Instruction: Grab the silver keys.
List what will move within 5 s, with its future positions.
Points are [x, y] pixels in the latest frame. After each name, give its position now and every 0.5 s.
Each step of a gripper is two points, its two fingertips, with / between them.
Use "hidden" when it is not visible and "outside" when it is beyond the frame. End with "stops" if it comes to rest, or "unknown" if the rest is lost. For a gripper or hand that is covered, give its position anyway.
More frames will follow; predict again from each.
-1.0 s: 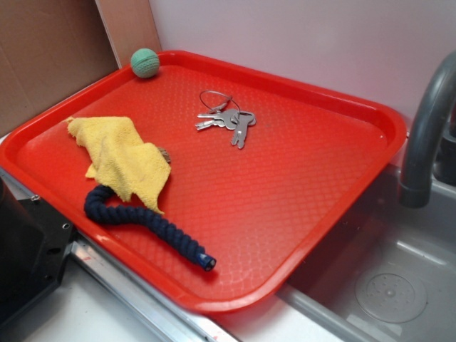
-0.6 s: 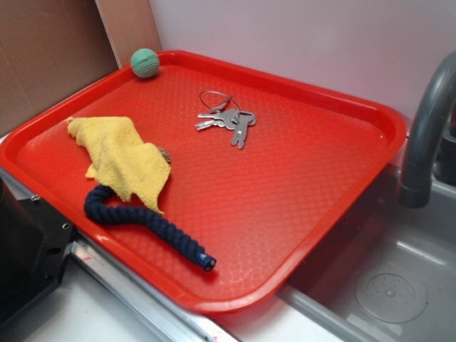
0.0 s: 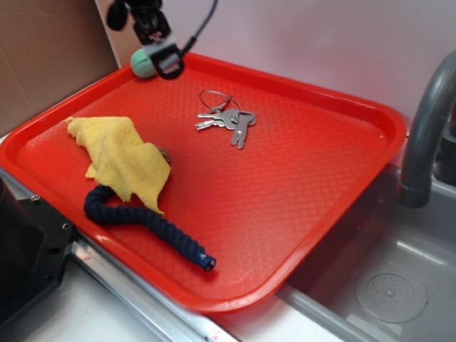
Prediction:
silver keys on a ring: [229, 120] [229, 120] [230, 118] [230, 118] [230, 118] [214, 116] [179, 124] stops
robot's right gripper: [149, 25]/[170, 58] [193, 80]/[205, 110] [205, 98]/[211, 127] [209, 91]/[210, 121] [211, 96]/[212, 110] [182, 70]/[185, 78] outside outside [131, 34]/[155, 44] [141, 65]/[166, 82] [149, 100]/[164, 119]

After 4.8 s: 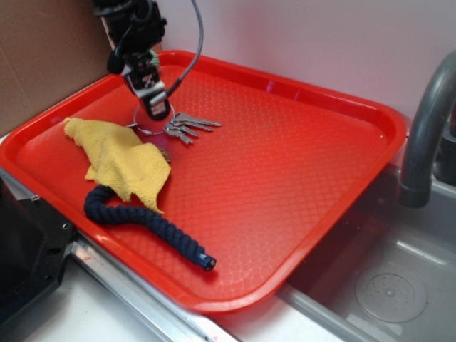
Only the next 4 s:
silver keys on a ring: [179, 124] [179, 124] [179, 124] [179, 124] [181, 124] [183, 125] [186, 125] [175, 117] [133, 91]
robot's right gripper: [146, 92]/[164, 109] [150, 112]/[164, 132] [119, 83]/[137, 99] [132, 91]/[148, 104] [167, 104]/[178, 119] [181, 110]/[189, 123] [182, 118]/[186, 125] [172, 120]/[176, 125] [136, 22]/[148, 23]

